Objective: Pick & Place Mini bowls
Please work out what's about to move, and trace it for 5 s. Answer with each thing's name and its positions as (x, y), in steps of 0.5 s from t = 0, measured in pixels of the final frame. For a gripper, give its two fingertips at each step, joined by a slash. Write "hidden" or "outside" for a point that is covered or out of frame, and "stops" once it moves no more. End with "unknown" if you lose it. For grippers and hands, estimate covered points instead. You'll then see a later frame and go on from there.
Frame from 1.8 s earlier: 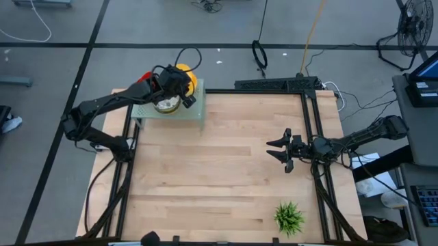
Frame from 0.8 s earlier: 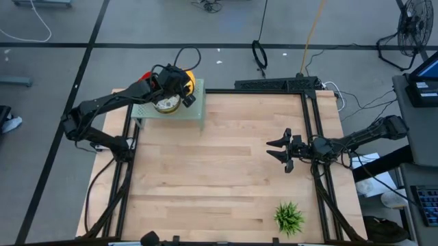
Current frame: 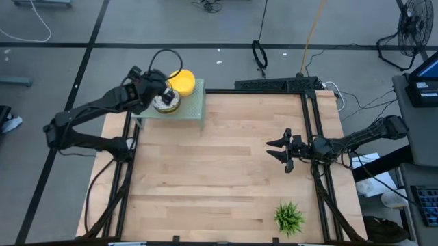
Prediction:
robot's left gripper: (157, 73)/(163, 77) (150, 80)/(155, 84) (155, 85)/(159, 89) (150, 77)/(154, 81) (149, 76)/(154, 79) (155, 81)/(159, 85) (149, 79)/(154, 82) (153, 94)/(157, 97) (168, 121)/(169, 125) (181, 146)/(181, 152) (180, 150)/(180, 155)

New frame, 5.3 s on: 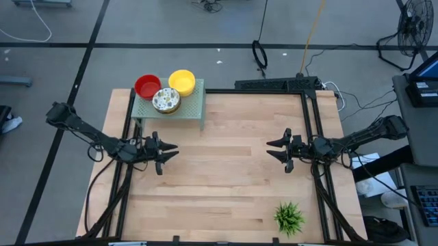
robot's left gripper: (178, 148)/(179, 152) (175, 139)/(177, 143) (175, 140)/(177, 144) (177, 145)/(178, 149) (177, 144)/(178, 149) (174, 134)/(176, 138) (170, 127)/(172, 131) stops
robot's right gripper: (267, 151)/(267, 145) (267, 151)/(267, 145) (270, 149)/(269, 142) (270, 147)/(271, 140) (269, 143)/(270, 137) (271, 134)/(273, 128) (275, 127)/(277, 122) stops

